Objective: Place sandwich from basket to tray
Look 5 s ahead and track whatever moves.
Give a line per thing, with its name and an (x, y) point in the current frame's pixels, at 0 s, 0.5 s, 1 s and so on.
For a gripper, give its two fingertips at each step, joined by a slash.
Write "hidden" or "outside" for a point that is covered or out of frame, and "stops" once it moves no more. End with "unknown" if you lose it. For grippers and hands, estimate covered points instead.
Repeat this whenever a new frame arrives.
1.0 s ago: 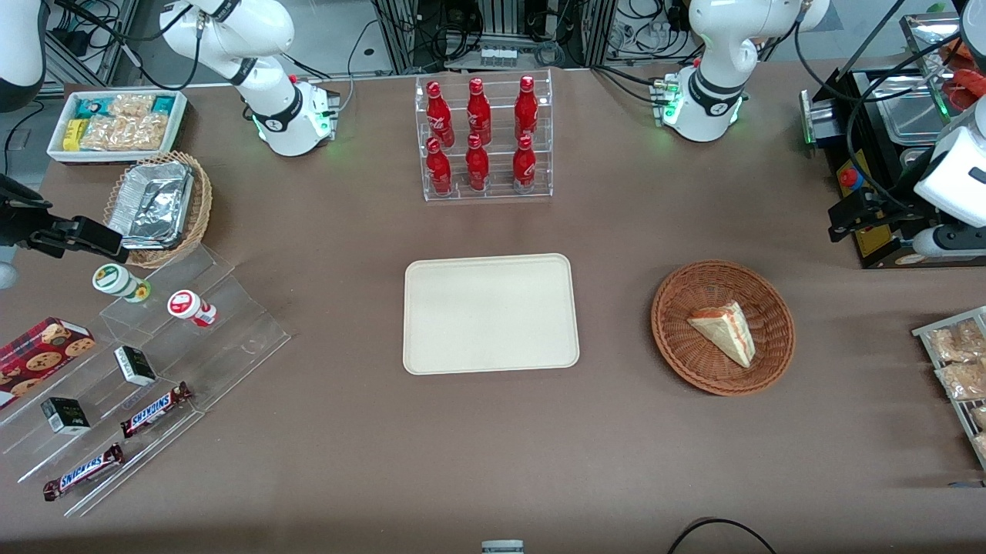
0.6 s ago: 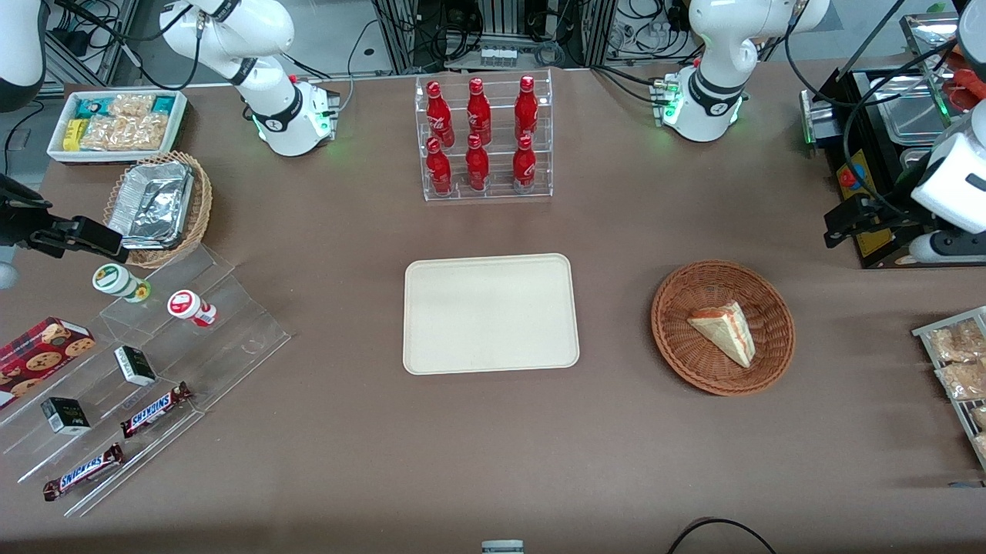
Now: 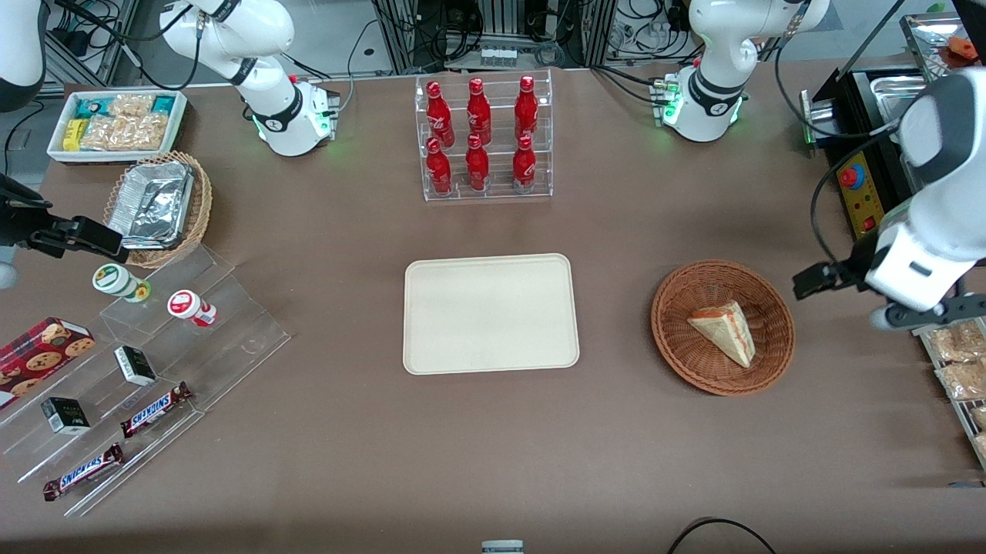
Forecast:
triangular sandwich: (726, 331) (726, 331) (726, 331) (726, 331) (726, 331) (723, 335) (736, 325) (673, 318) (588, 312) (512, 306) (501, 307)
gripper: (799, 295)/(855, 286) (756, 329)/(799, 309) (739, 332)/(774, 308) (726, 328)/(756, 304) (718, 334)/(745, 309) (712, 332)/(725, 321) (735, 318)/(742, 313) (659, 300)/(668, 296) (564, 286)/(574, 285) (504, 286)/(512, 286) (487, 290)/(496, 291)

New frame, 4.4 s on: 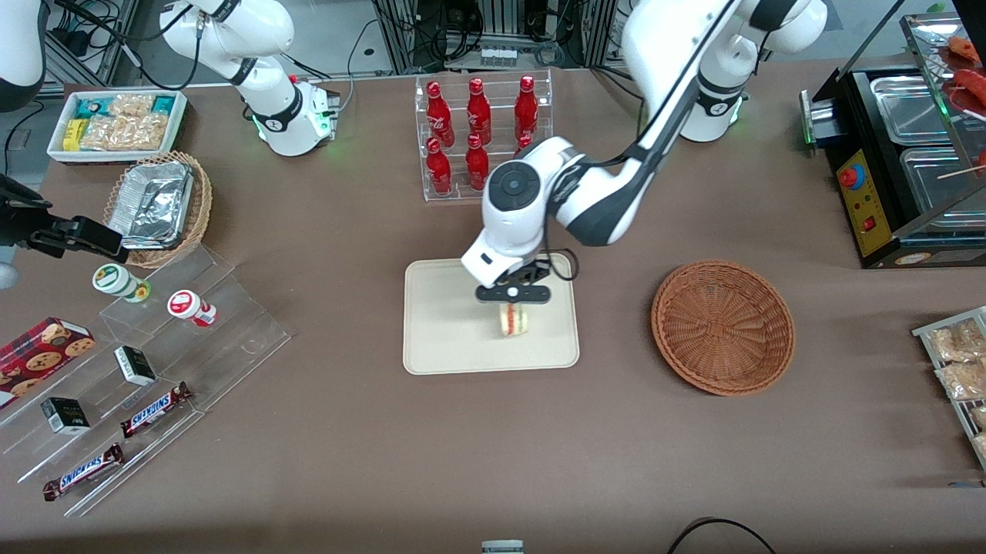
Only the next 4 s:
triangular sandwich: (513, 306) (503, 307) (492, 308) stops
gripper: (509, 285)/(518, 285) (486, 290)/(494, 290) (485, 295)/(500, 295) (473, 294)/(515, 294) (535, 288)/(586, 279) (663, 278)/(721, 267) (773, 257)/(836, 252) (809, 245)/(873, 243) (811, 229)/(876, 226)

